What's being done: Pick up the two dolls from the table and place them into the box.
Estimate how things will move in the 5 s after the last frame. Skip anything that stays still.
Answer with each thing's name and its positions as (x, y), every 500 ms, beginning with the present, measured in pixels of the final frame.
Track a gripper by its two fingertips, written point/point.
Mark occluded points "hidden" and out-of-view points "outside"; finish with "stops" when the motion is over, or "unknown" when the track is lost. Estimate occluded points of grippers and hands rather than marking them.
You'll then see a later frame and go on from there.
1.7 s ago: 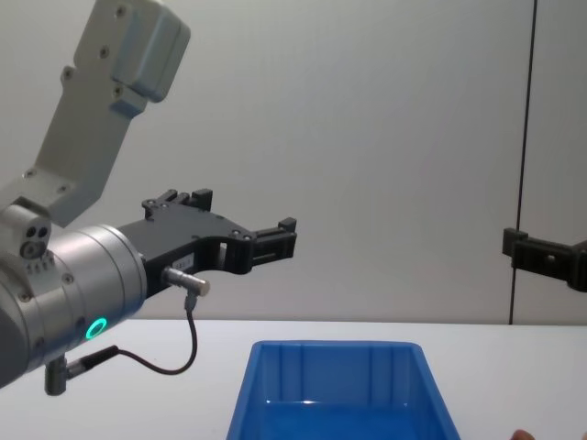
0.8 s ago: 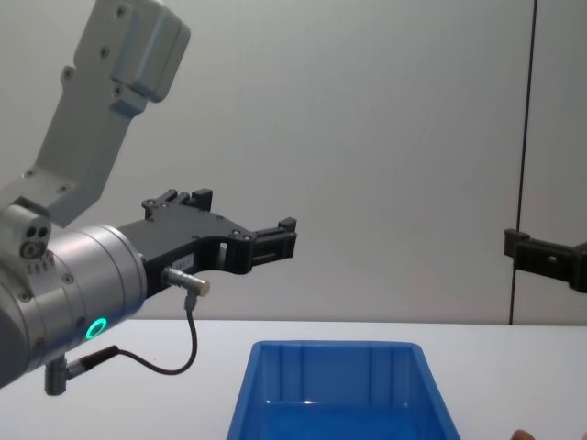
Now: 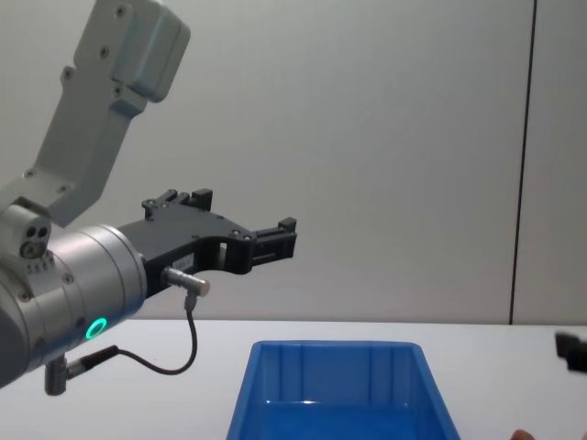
pink toy pig: (585, 438) (585, 438) (585, 438) (585, 438) (585, 422) (585, 378) (550, 301) (456, 276) hidden hidden hidden
robot's right gripper: (557, 346)/outside outside outside outside outside outside (541, 337)/(565, 327) (448, 317)/(470, 304) (381, 373)/(415, 346) (381, 379)/(438, 335) (458, 368)/(516, 330)

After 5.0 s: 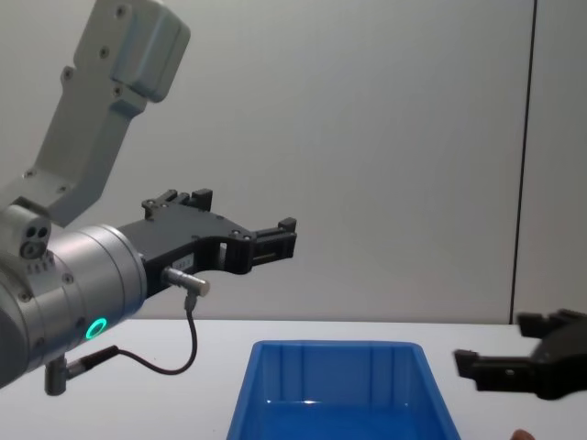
brown toy lion: (532, 438) (532, 438) (532, 438) (532, 438) (524, 438) (524, 392) (492, 304) (421, 303) hidden hidden hidden
robot's right gripper: (458, 368)/(516, 330) (514, 417)/(575, 377) outside outside outside (519, 409)/(547, 395) (486, 308)/(513, 295) (411, 318)/(436, 302) (379, 356)/(428, 323) (434, 340)/(493, 306) (484, 345)/(541, 311)

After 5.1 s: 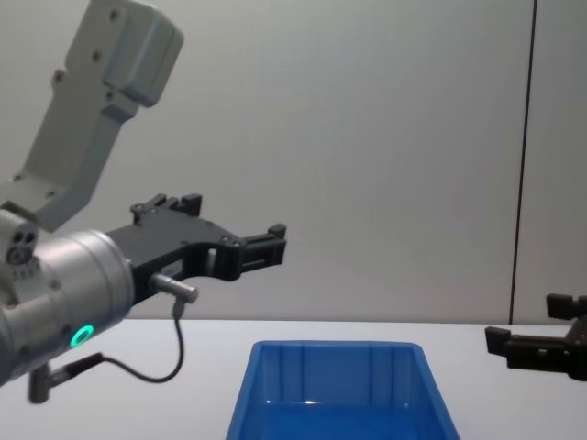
blue ball: hidden hidden hidden hidden hidden hidden hidden hidden (177, 398) (261, 313) hidden
robot's left gripper: (192, 203)/(271, 232) (131, 251)/(214, 283) (97, 325)/(180, 360) (100, 408)/outside outside outside outside outside (160, 387)/(175, 399) (238, 297)/(252, 307) (315, 241)/(362, 270)
robot's right gripper: (489, 345)/(546, 311) (501, 346)/(557, 312) (504, 345)/(561, 311) stops

